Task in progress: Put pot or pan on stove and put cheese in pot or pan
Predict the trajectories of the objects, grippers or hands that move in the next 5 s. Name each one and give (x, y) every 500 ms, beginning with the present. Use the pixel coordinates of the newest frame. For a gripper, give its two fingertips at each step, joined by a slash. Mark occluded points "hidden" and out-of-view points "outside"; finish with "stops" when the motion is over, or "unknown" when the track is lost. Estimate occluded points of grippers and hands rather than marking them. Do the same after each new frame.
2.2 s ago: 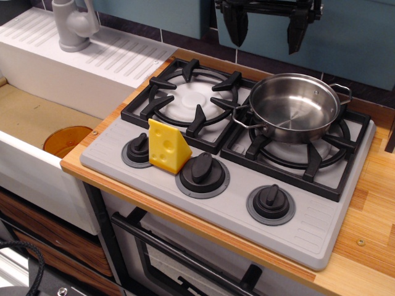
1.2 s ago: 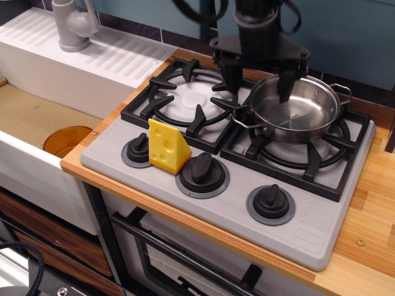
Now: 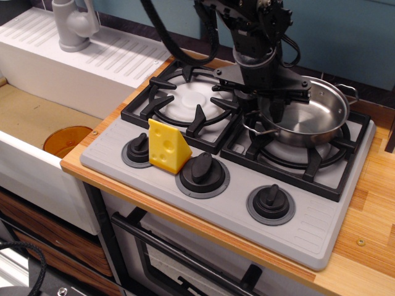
steel pot: (302, 112) (308, 118) (308, 108) (266, 65) (240, 54) (224, 52) (198, 56) (178, 80) (168, 77) (175, 86) (186, 99)
black robot gripper: (249, 117)/(276, 122) (257, 112)/(274, 116) (259, 93)/(270, 97) (220, 51)/(230, 54) (197, 42)/(207, 45) (184, 42)/(193, 44) (160, 47)/(169, 49) (142, 73)/(150, 75) (135, 88)/(144, 88) (146, 81)/(169, 84) (157, 56)/(196, 60)

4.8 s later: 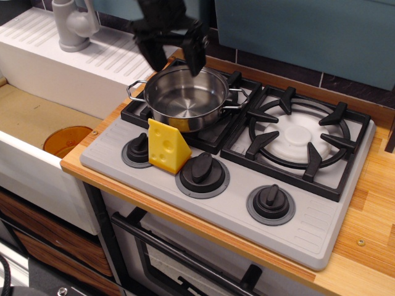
black robot gripper: (158, 70)/(195, 76) (159, 38)/(200, 40) (176, 15)/(218, 20) (168, 17)/(210, 23) (163, 33)/(208, 41) (162, 57)/(207, 65) (151, 71)/(196, 80) (138, 83)/(183, 94) (131, 97)/(177, 109) (134, 113)/(180, 126) (139, 128)/(185, 141)

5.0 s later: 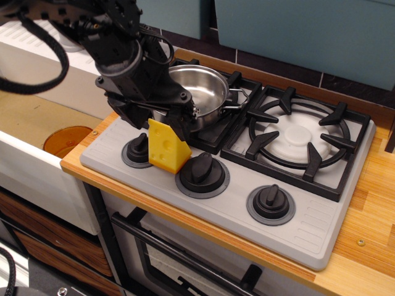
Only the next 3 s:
yellow cheese wedge: (168, 147) (169, 147) (169, 147) (173, 132) (180, 106) (186, 81) (193, 86)
black robot gripper: (139, 128)/(185, 141) (146, 134)/(189, 146) (149, 138)/(187, 147) (153, 124)/(189, 131) (159, 100)/(196, 106) (165, 75)/(203, 80) (173, 59)/(215, 62)

